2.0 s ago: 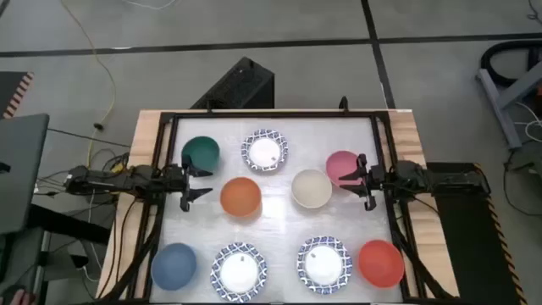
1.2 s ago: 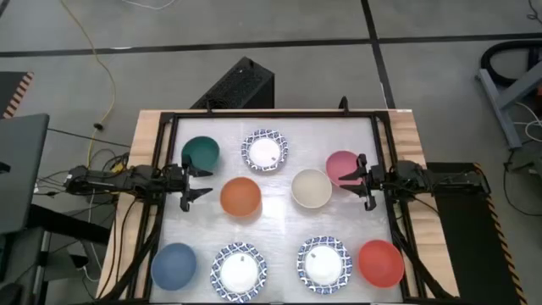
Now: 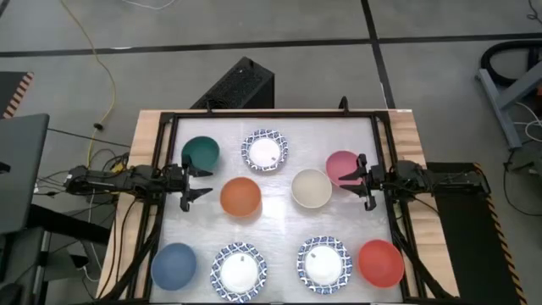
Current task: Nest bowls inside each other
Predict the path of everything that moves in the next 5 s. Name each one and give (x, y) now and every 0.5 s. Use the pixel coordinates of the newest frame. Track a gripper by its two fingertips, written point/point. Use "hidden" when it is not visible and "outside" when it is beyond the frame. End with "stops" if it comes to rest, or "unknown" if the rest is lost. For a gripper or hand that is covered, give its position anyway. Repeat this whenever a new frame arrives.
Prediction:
blue patterned paper bowl: (324, 265) (324, 265) (324, 265) (324, 265) (324, 265) (324, 265) (324, 266) (324, 265) (315, 253) (311, 248) (311, 247)
robot's left gripper: (213, 175)/(213, 189) (213, 175)/(213, 189) (208, 172)/(205, 186) (209, 175)/(205, 190) (205, 195)/(198, 209) (206, 197)/(200, 210) (205, 202)/(199, 216) (207, 205)/(201, 219) (209, 203)/(204, 218) (212, 220)/(205, 234) (221, 230)/(217, 244)
robot's right gripper: (339, 187)/(337, 180) (342, 181)/(340, 175) (347, 163)/(346, 157) (343, 156)/(343, 149) (317, 199)/(318, 192) (321, 236)/(322, 229) (325, 244)/(325, 237) (325, 243)/(325, 239) (320, 232)/(320, 231) (317, 226)/(317, 226) (317, 227)/(317, 226)

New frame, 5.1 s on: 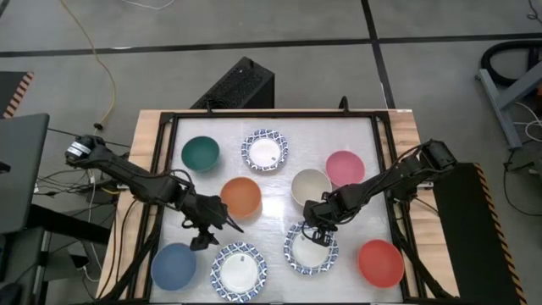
blue patterned paper bowl: (239, 272) (239, 272) (239, 272) (239, 272) (236, 274) (235, 274) (239, 268) (246, 255) (259, 216) (263, 187) (264, 186)
robot's left gripper: (222, 230)/(219, 244) (225, 236)/(224, 250) (225, 240)/(225, 254) (225, 244)/(224, 258) (224, 251)/(224, 257) (224, 253)/(224, 253) (225, 253)/(225, 253) (233, 234)/(233, 234) (242, 196)/(242, 196) (240, 178)/(240, 178) (241, 176)/(241, 176)
robot's right gripper: (316, 227)/(317, 226) (316, 227)/(317, 226) (313, 227)/(313, 226) (313, 227)/(313, 226) (311, 227)/(312, 226) (309, 231)/(311, 223) (310, 234)/(312, 226) (301, 221)/(303, 214) (299, 216)/(300, 206) (300, 201)/(304, 190) (291, 197)/(296, 180)

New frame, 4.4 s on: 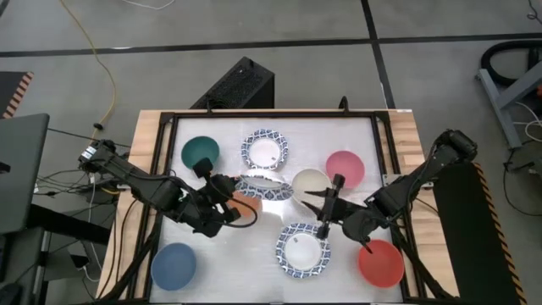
blue patterned paper bowl: (263, 187) (264, 186) (264, 185) (264, 183) (263, 180) (283, 200) (307, 226) (306, 244) (306, 241) (306, 247) (305, 248)
robot's left gripper: (240, 179)/(240, 179) (241, 176)/(241, 176) (241, 176)/(241, 176) (241, 177)/(241, 177) (239, 172)/(243, 183) (234, 174)/(238, 190) (217, 192)/(219, 211) (212, 201)/(213, 220) stops
robot's right gripper: (302, 202)/(305, 192) (293, 197)/(299, 180) (286, 194)/(291, 177) (289, 186)/(289, 185) (289, 181)/(289, 181) (316, 179)/(316, 179) (331, 219)/(331, 219) (329, 235)/(329, 235) (328, 233)/(328, 233) (328, 238)/(328, 238) (326, 239)/(327, 238)

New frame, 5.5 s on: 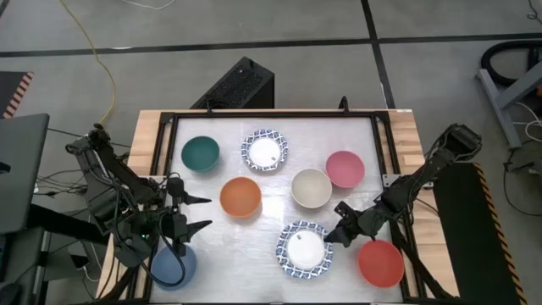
blue patterned paper bowl: (264, 150) (264, 150) (264, 150) (264, 150) (264, 150) (264, 150) (264, 150) (264, 150) (263, 149) (263, 146) (262, 137)
robot's left gripper: (212, 202)/(213, 221) (215, 201)/(215, 220) (221, 189)/(222, 207) (231, 156)/(235, 173) (239, 117)/(245, 130) (247, 123)/(252, 134) (251, 128)/(256, 138) (246, 130)/(251, 140) (248, 133)/(252, 139) (250, 136)/(251, 137) (250, 121)/(250, 121)
robot's right gripper: (325, 242)/(327, 239) (324, 238)/(327, 236) (327, 236)/(330, 234) (333, 217)/(338, 213) (335, 208)/(341, 204) (335, 207)/(340, 201) (335, 207)/(340, 201) (335, 207)/(340, 201) (335, 207)/(340, 201) (334, 205)/(339, 200) (329, 180)/(334, 175)

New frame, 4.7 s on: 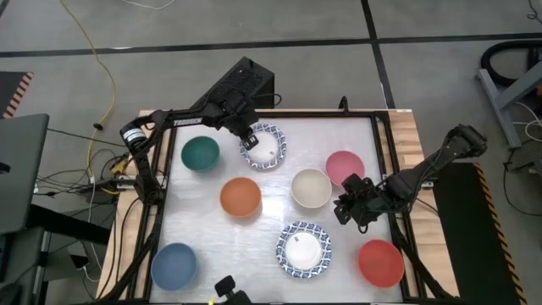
blue patterned paper bowl: (263, 146) (262, 131) (260, 122) (258, 138) (253, 141) (254, 141) (256, 143) (259, 143) (270, 148) (298, 174) (304, 227)
robot's left gripper: (251, 134)/(252, 134) (247, 111)/(247, 111) (240, 109)/(240, 109) (235, 124)/(235, 124) (233, 130)/(233, 130) (232, 130)/(232, 130) (233, 132)/(233, 132) (236, 134)/(236, 134) (235, 139)/(240, 147) (229, 145)/(235, 160) (228, 163)/(230, 179)
robot's right gripper: (333, 201)/(338, 196) (327, 167)/(332, 162) (309, 164)/(318, 153) (291, 167)/(302, 154) (279, 161)/(289, 149) (285, 172)/(295, 159) (278, 162)/(287, 149) (280, 155)/(281, 154) (297, 146)/(297, 146) (321, 173)/(321, 173) (327, 223)/(327, 223)

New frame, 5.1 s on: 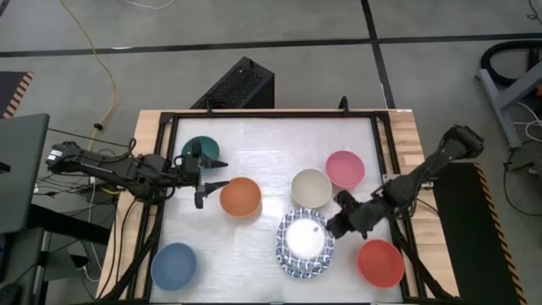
blue patterned paper bowl: (305, 237) (302, 244) (304, 245) stops
robot's left gripper: (228, 165)/(230, 181) (228, 169)/(229, 185) (228, 170)/(229, 186) (228, 170)/(229, 186) (228, 169)/(229, 185) (228, 169)/(229, 185) (220, 185)/(220, 199) (207, 162)/(213, 175) (205, 159)/(211, 171) (205, 168)/(207, 173) (206, 166)/(206, 166)
robot's right gripper: (326, 229)/(326, 229) (323, 238)/(323, 238) (325, 239)/(325, 239) (326, 242)/(328, 241) (325, 245)/(330, 241) (328, 242)/(336, 237) (327, 235)/(334, 230) (325, 232)/(332, 226) (325, 231)/(331, 226) (325, 231)/(331, 225) (323, 227)/(329, 222)

